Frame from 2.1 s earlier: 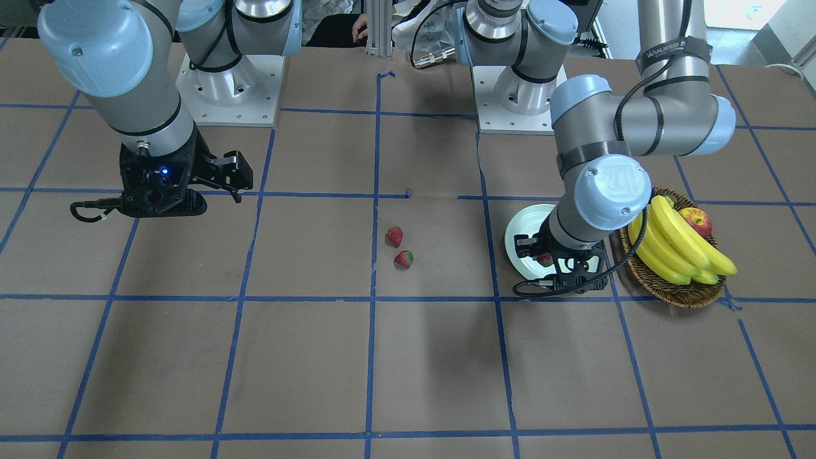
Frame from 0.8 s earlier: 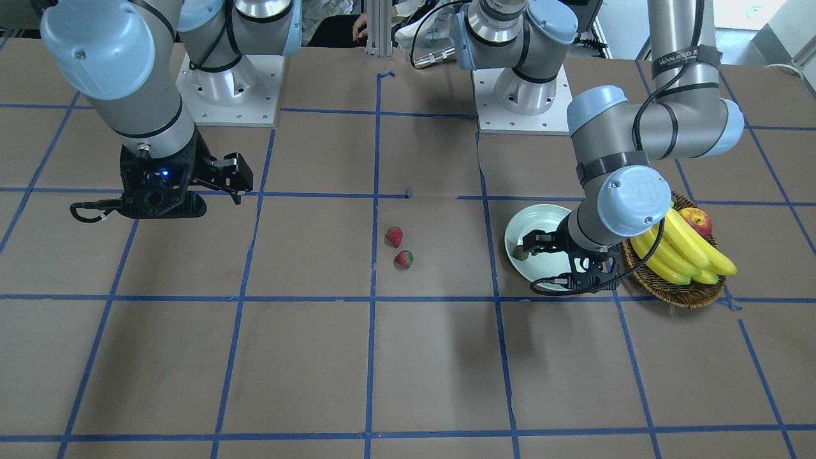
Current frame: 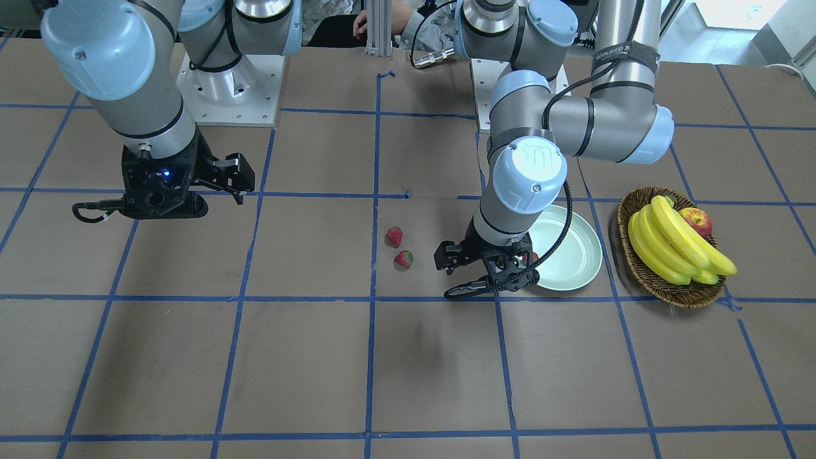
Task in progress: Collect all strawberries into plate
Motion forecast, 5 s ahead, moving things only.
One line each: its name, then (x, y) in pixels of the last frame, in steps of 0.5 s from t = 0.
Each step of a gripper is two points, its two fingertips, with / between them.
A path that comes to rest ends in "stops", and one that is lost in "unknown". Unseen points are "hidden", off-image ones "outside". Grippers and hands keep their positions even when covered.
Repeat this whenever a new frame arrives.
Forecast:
robot's left gripper: (496, 260)/(450, 268) (448, 264)/(404, 272) (431, 267)/(389, 273) (420, 260)/(385, 265) (417, 257)/(387, 261) (410, 260)/(395, 262) (441, 265)/(426, 267) (514, 263)/(498, 263) (566, 258)/(550, 256) (581, 259)/(543, 253) (551, 262)/(505, 260)

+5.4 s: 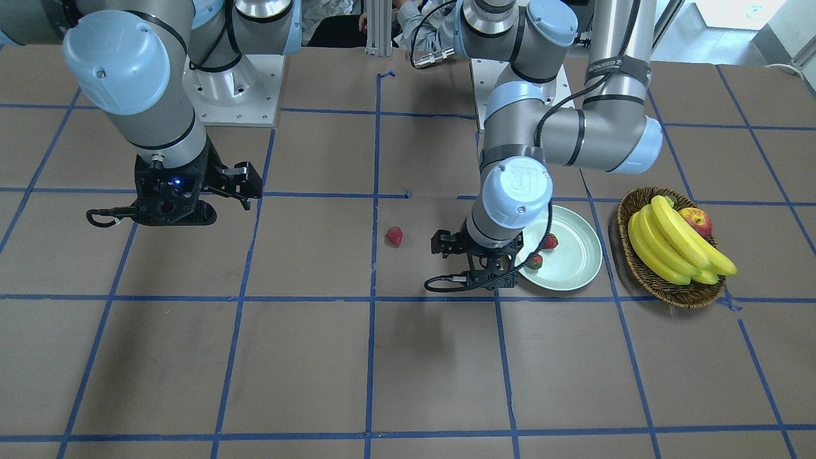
red strawberry: (394, 236) hidden hidden hidden hidden hidden hidden (498, 261) (512, 260) (536, 258) (560, 255)
robot's left gripper: (494, 253)/(449, 252) (447, 245)/(402, 244) (424, 241)/(381, 240) (417, 237)/(379, 236) (413, 231)/(381, 233) (404, 232)/(390, 233) (423, 241)/(408, 241) (505, 253)/(489, 252) (557, 251)/(541, 248) (579, 253)/(537, 246) (608, 255)/(555, 255)

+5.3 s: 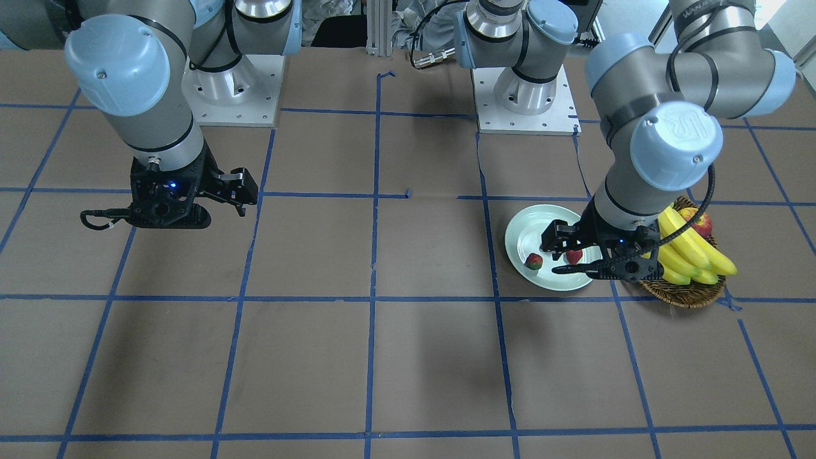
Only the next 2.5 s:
robot's left gripper: (587, 241)/(531, 245) (539, 186)/(482, 184) (560, 159)/(502, 153) (558, 159)/(501, 153) (556, 173)/(500, 167) (557, 175)/(501, 169)
robot's right gripper: (236, 206)/(175, 205) (228, 191)/(163, 190) (227, 190)/(162, 191) (225, 185)/(158, 187) (223, 171)/(154, 171) (224, 170)/(155, 171)

